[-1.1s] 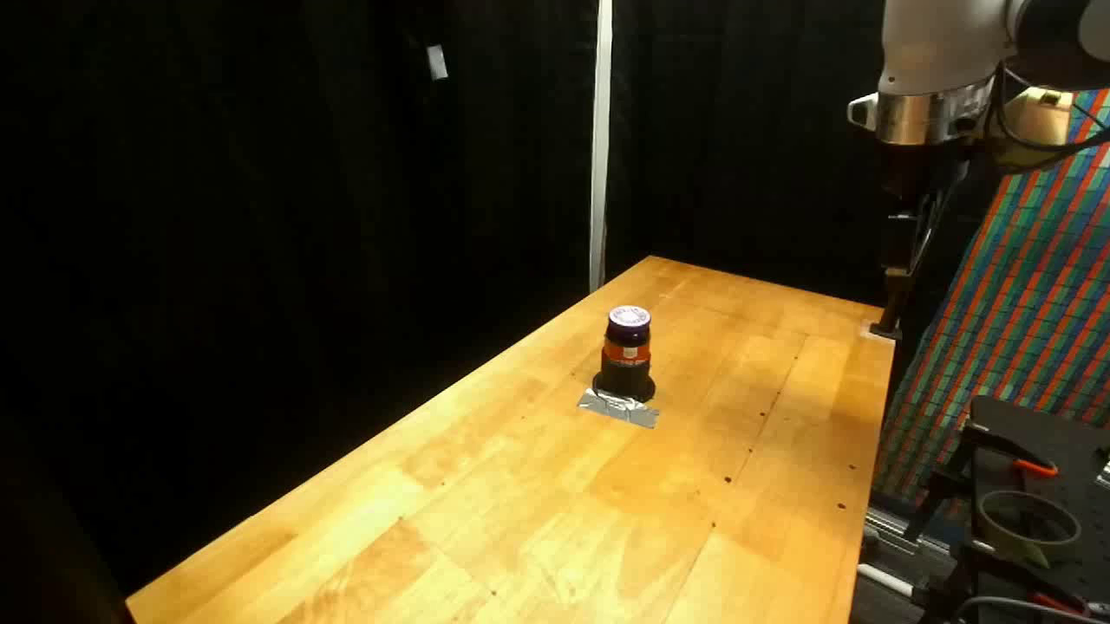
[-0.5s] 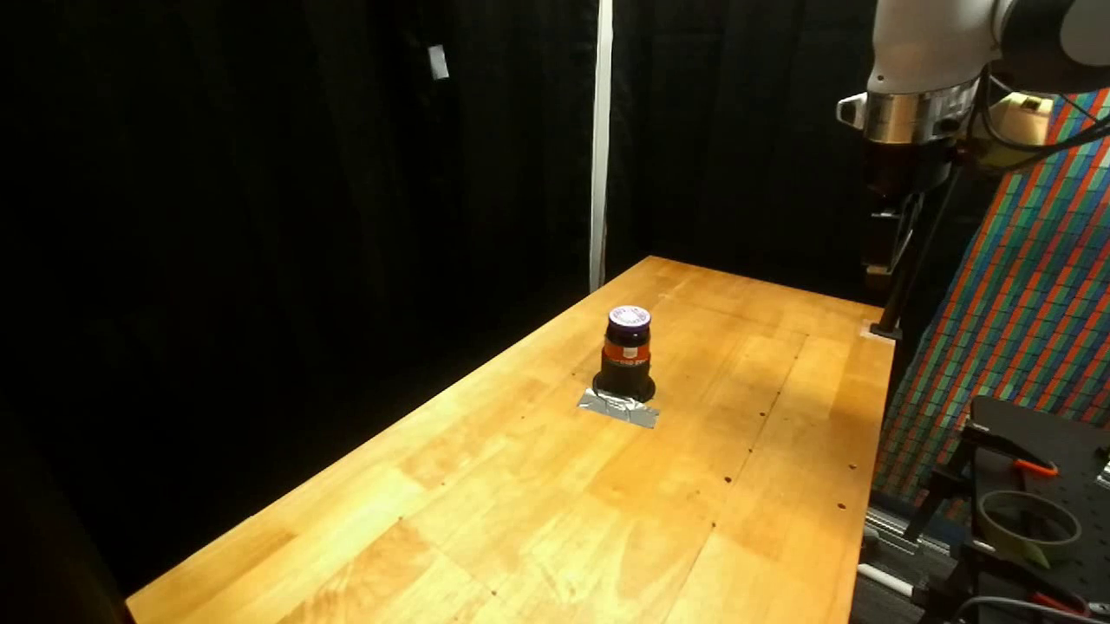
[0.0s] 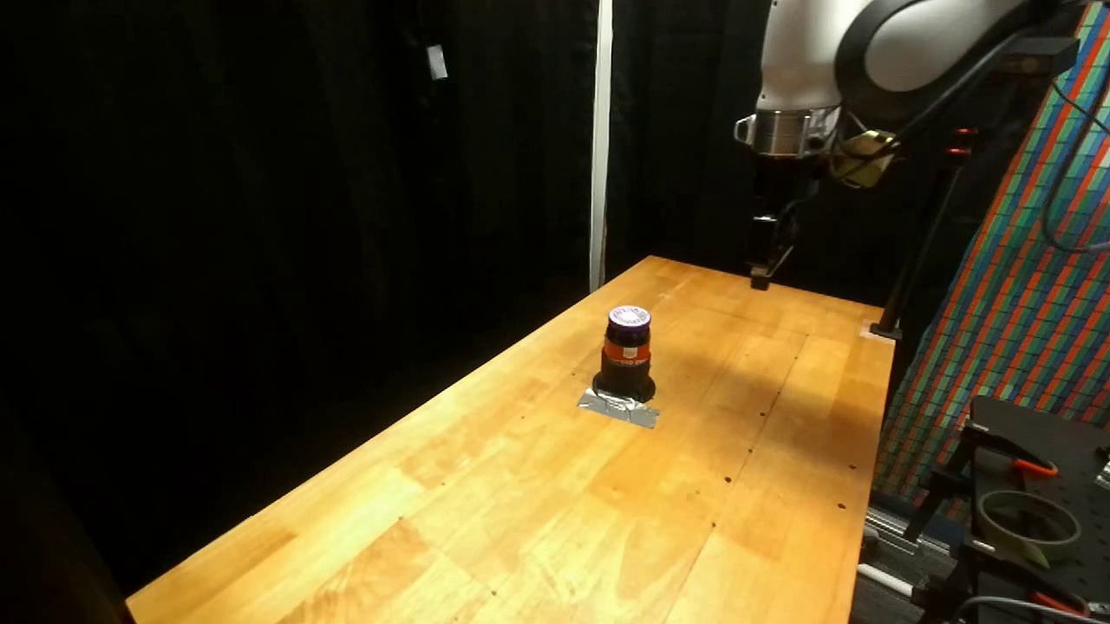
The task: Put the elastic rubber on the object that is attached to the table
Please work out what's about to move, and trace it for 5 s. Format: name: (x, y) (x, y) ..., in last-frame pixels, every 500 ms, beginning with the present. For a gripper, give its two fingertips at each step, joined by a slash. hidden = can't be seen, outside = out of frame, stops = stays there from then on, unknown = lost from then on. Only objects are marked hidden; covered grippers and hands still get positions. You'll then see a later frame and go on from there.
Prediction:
thin rubber band: (761, 276) (672, 284) (621, 300) (608, 318) (619, 321) (627, 319) (637, 322) (641, 326) (642, 330) (643, 334) (658, 333)
gripper: (778, 262)/(759, 287) (682, 283)/(661, 297) (632, 304)/(609, 318) (622, 317)/(599, 332) (636, 325)/(615, 345) (642, 324)/(623, 349) (666, 321)/(647, 348) (660, 329)/(639, 355) (664, 341)/(642, 365) (675, 350)/(667, 360) (700, 343)/(698, 349)

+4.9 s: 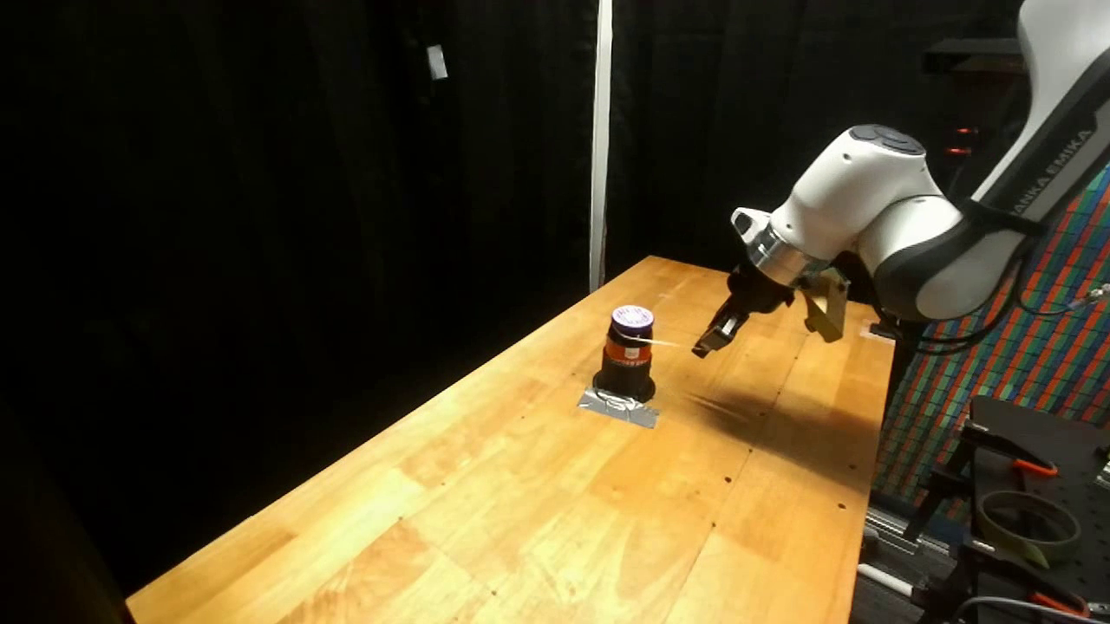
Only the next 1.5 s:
thin rubber band: (657, 335) (659, 322) (659, 336) (633, 333)
gripper: (698, 349)/(696, 354) (697, 326)/(695, 331) (700, 353)/(699, 359) (648, 295)/(645, 299)

